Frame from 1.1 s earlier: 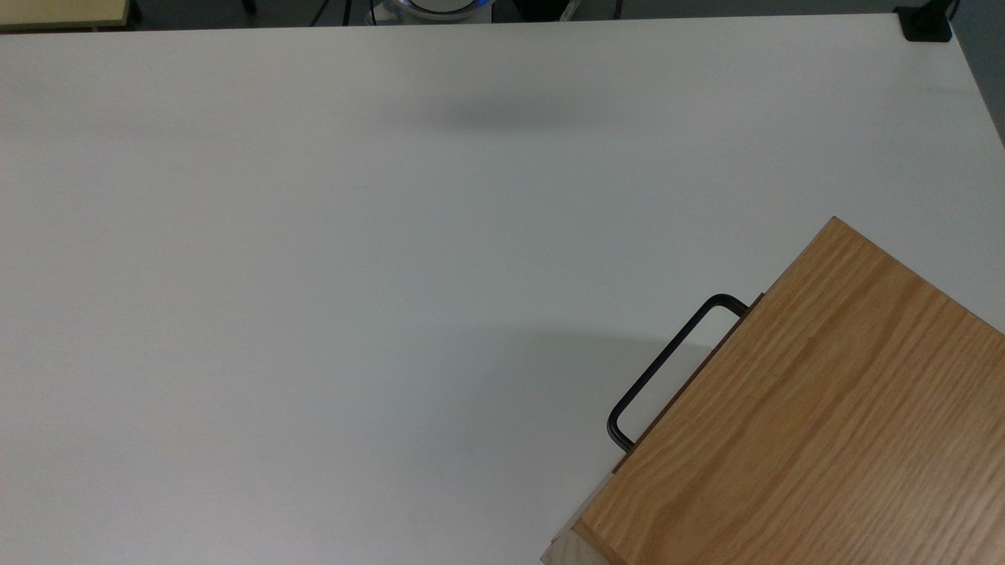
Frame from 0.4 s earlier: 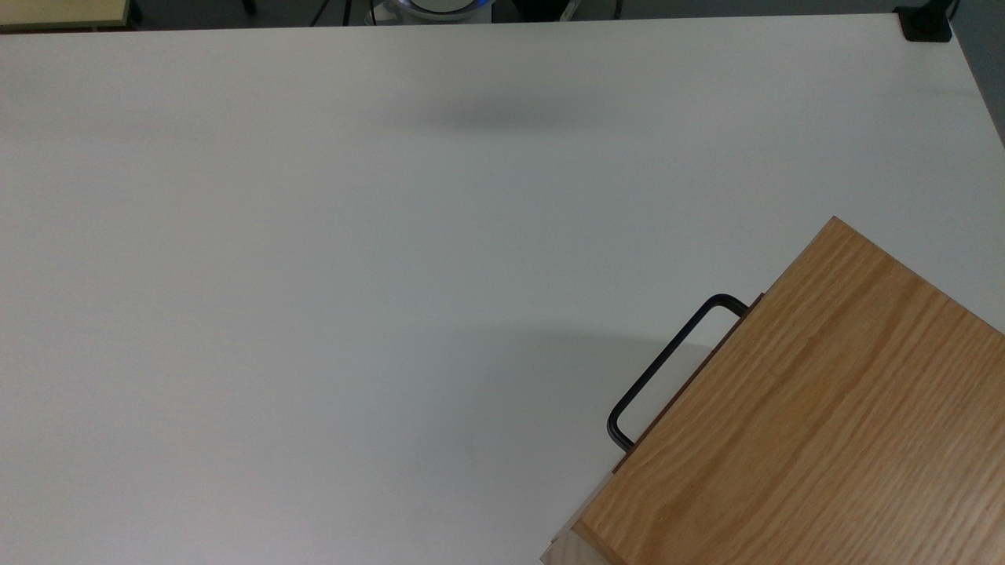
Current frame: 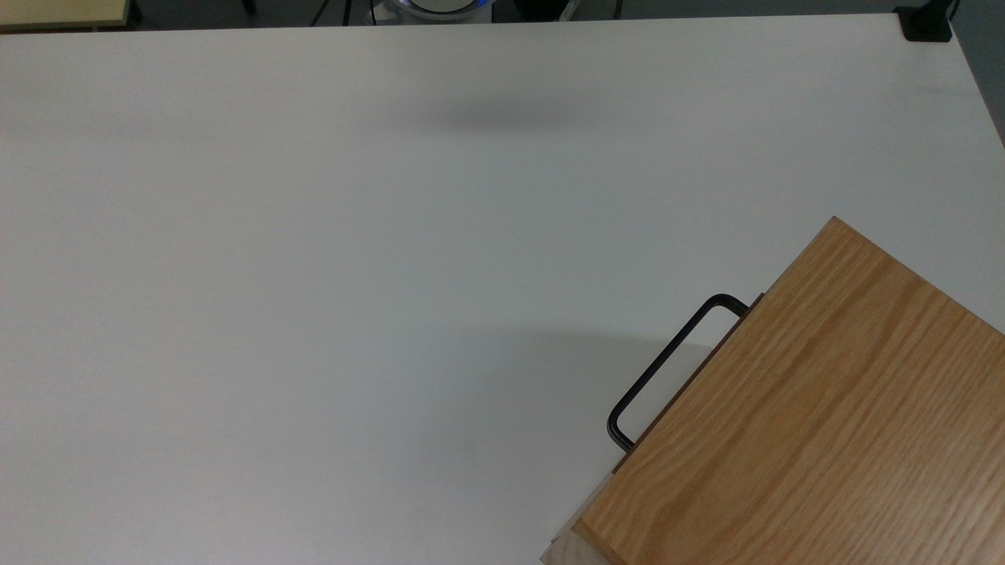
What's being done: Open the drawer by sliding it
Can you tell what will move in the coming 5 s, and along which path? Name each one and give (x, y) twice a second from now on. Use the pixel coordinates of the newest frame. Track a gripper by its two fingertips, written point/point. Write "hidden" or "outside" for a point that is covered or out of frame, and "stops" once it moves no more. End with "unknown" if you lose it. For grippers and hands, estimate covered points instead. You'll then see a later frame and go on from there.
wooden drawer with black handle: (828, 491) (828, 491) (828, 491) (828, 491) (828, 491) (828, 491) (828, 491) (826, 491) (812, 481) (768, 447) (768, 447)
gripper: outside outside (399, 11)/outside (422, 83)/(491, 83) (509, 205)/(578, 214) (594, 307)/(655, 319) (632, 337)/(689, 346) (658, 358)/(679, 362) (654, 355)/(667, 358) (542, 274)/(545, 275) (482, 226)/(487, 227)

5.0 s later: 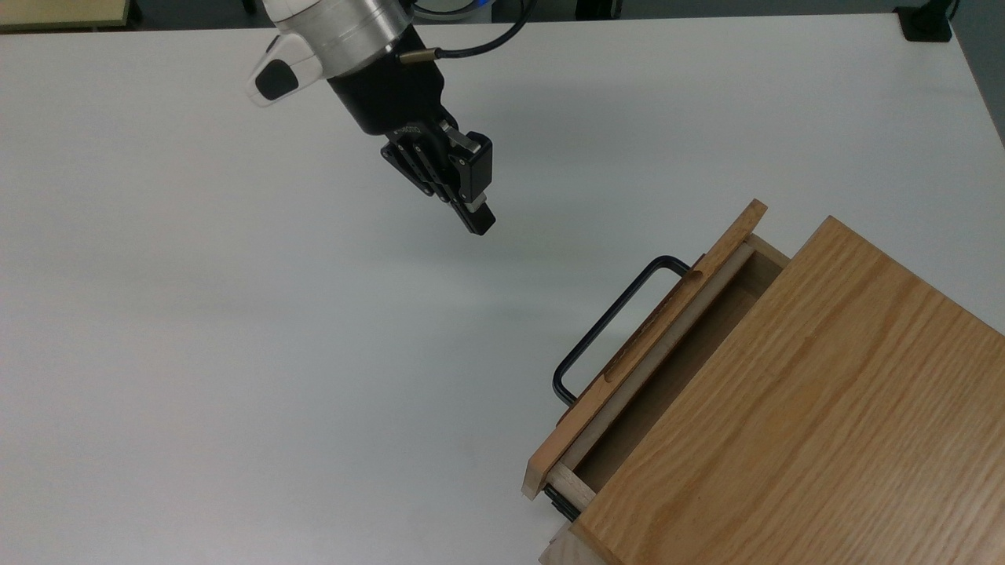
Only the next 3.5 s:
wooden drawer with black handle: (768, 447) (768, 447) (768, 447) (769, 448) (739, 426) (667, 373) (608, 331) (594, 317)
gripper: (483, 226)/(487, 227) (525, 256)/(559, 262) (599, 309)/(636, 315) (615, 324)/(627, 326) (606, 318)/(617, 320) (517, 250)/(528, 253) (471, 217)/(481, 219) (415, 189)/(434, 191)

